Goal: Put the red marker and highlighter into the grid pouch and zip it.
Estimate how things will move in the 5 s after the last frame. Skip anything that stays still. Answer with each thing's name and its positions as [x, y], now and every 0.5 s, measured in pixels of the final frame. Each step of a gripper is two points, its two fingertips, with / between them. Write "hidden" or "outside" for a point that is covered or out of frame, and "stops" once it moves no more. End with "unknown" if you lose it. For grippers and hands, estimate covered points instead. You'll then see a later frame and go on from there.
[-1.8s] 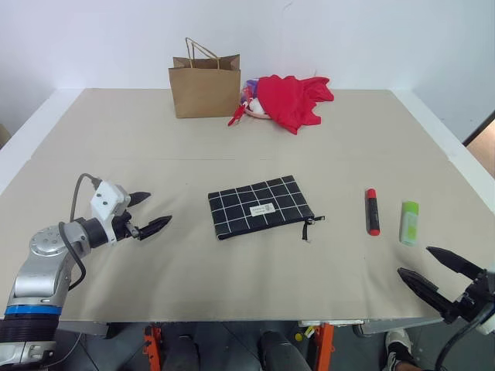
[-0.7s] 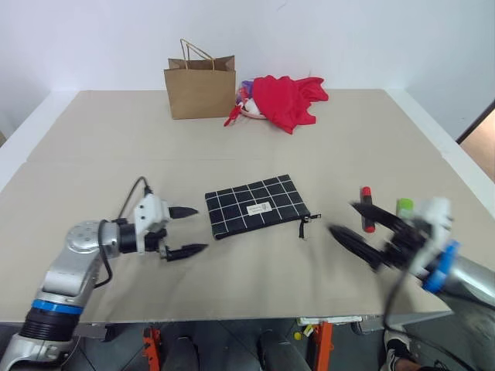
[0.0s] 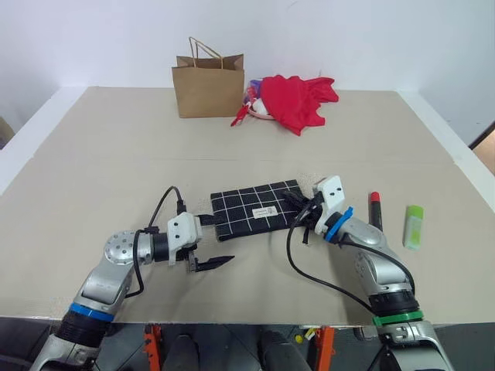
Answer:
black grid pouch: [261, 209] [261, 209] [263, 207] [264, 206] [262, 204] [265, 207] [269, 210] [275, 214] stops
left gripper: [227, 220]/[235, 257] [217, 216]/[223, 254] [226, 218]/[229, 244] [235, 220]/[235, 234] [241, 219]/[239, 223] [242, 220]/[240, 224] [243, 221]/[240, 225] [247, 222]/[244, 228] [247, 223]/[244, 228] stops
right gripper: [285, 192]/[282, 196] [281, 192]/[278, 196] [294, 186]/[285, 194] [307, 181]/[291, 192] [327, 182]/[300, 204] [329, 203]/[304, 228] [330, 225]/[309, 253] [324, 234]/[313, 248] [322, 241]/[315, 251] [323, 241]/[314, 254] [311, 240]/[304, 251]

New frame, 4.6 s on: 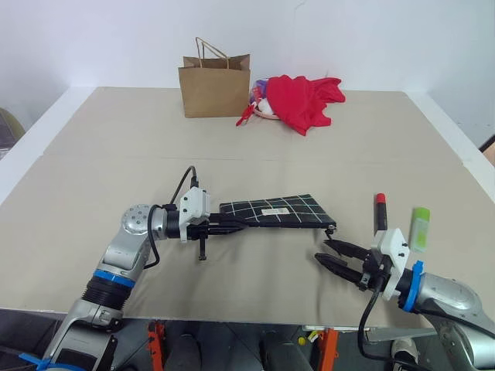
black grid pouch: [277, 213] [277, 214] [276, 215] [275, 215] [279, 218] [282, 221] [282, 220] [283, 223] [285, 223] [287, 220] [283, 216]
left gripper: [249, 223]/[246, 228] [251, 224]/[248, 229] [253, 224]/[250, 229] [255, 226]/[252, 230] [256, 229]/[252, 234] [256, 233]/[252, 238] [257, 235]/[253, 240] [256, 235]/[252, 240] [255, 234]/[250, 239] [258, 221]/[255, 227] [256, 217]/[254, 222]
right gripper: [323, 241]/[314, 255] [308, 239]/[302, 249] [292, 238]/[289, 244] [282, 236]/[281, 240] [285, 239]/[284, 243] [289, 242]/[287, 247] [290, 239]/[288, 244] [300, 246]/[298, 251] [293, 245]/[292, 251] [292, 246]/[291, 251] [300, 243]/[298, 249]

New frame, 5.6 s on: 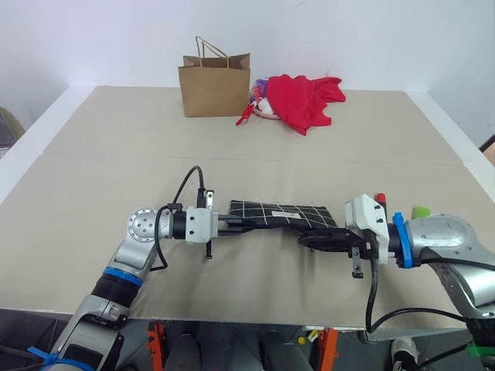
black grid pouch: [284, 219] [283, 218] [281, 217] [278, 216] [275, 216] [276, 220] [268, 216] stops
left gripper: [257, 223]/[254, 228] [257, 223]/[255, 228] [254, 224]/[252, 229] [252, 223]/[249, 228] [249, 222]/[247, 226] [245, 220]/[243, 230] [233, 206]/[237, 235] [203, 184]/[216, 214] [212, 198]/[218, 233] [222, 207]/[224, 244] [231, 211]/[227, 249]
right gripper: [299, 236]/[298, 240] [294, 233]/[292, 238] [309, 227]/[308, 232] [310, 236]/[309, 241] [311, 245]/[310, 250] [337, 244]/[334, 254] [335, 221]/[324, 249] [338, 204]/[324, 226] [292, 207]/[290, 211] [284, 224]/[282, 228] [285, 224]/[283, 228]

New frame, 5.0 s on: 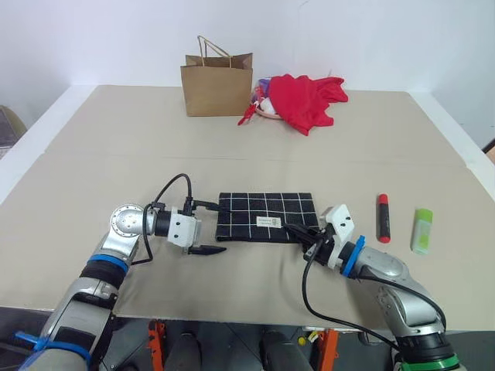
black grid pouch: [267, 218] [272, 220] [272, 220] [280, 220] [283, 221] [285, 222] [287, 222] [288, 223] [292, 220] [292, 219] [289, 216]
left gripper: [231, 211]/[227, 249] [242, 226]/[238, 245] [245, 234]/[242, 237] [244, 221]/[240, 227] [246, 221]/[242, 228] [248, 223]/[244, 229] [250, 224]/[246, 230] [252, 225]/[248, 231] [260, 224]/[256, 230] [261, 224]/[258, 230] [256, 218]/[253, 224]
right gripper: [285, 224]/[283, 228] [289, 226]/[288, 230] [289, 226]/[288, 230] [336, 221]/[317, 252] [334, 246]/[324, 270] [320, 244]/[317, 253] [305, 241]/[303, 248] [290, 238]/[288, 243] [261, 234]/[260, 239] [262, 225]/[261, 240] [328, 217]/[316, 230]

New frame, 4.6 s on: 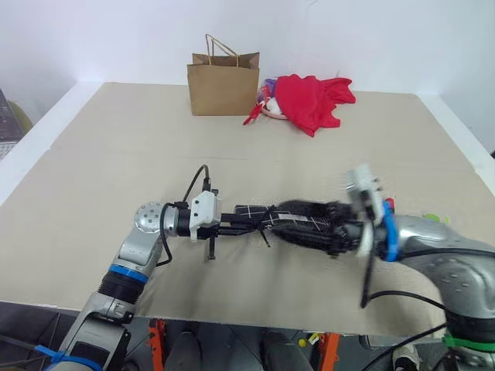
red marker: [390, 222] [389, 222] [381, 219] [350, 204] [332, 231] [327, 232] [308, 225] [304, 222] [310, 223] [314, 225] hidden
green highlighter: [428, 237] [427, 236] [426, 235] hidden hidden hidden hidden hidden hidden [435, 240] [384, 237]
left gripper: [260, 223]/[256, 230] [255, 216]/[252, 223] [251, 212]/[248, 219] [250, 216]/[247, 223] [251, 217]/[248, 224] [256, 218]/[253, 225] [261, 220]/[258, 227] stops
right gripper: [277, 206]/[271, 230] [340, 220]/[328, 230] [387, 228]/[369, 229] [362, 211]/[351, 218] [349, 232]/[343, 247] [343, 231]/[338, 246] [326, 224]/[321, 247] [346, 227]/[340, 256] [400, 239]/[388, 252] [443, 248]/[426, 249] [397, 238]/[386, 248]

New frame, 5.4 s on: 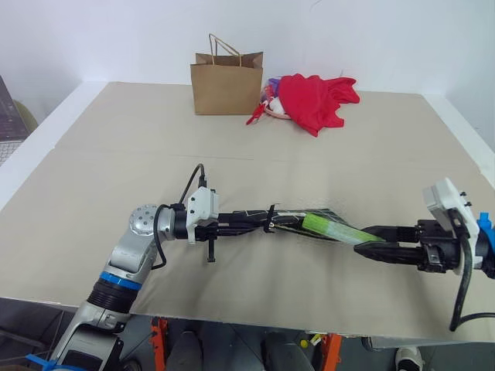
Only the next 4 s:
green highlighter: [344, 233] [344, 238] [339, 238] [325, 235] [283, 222] [282, 222] hidden hidden hidden
right gripper: [360, 230]/[353, 248] [359, 236]/[353, 253] [354, 235]/[348, 252] [338, 235]/[334, 256] [296, 234]/[301, 279] [272, 203]/[269, 243] [261, 208]/[258, 225] [278, 223]/[277, 228] [308, 226]/[306, 232]

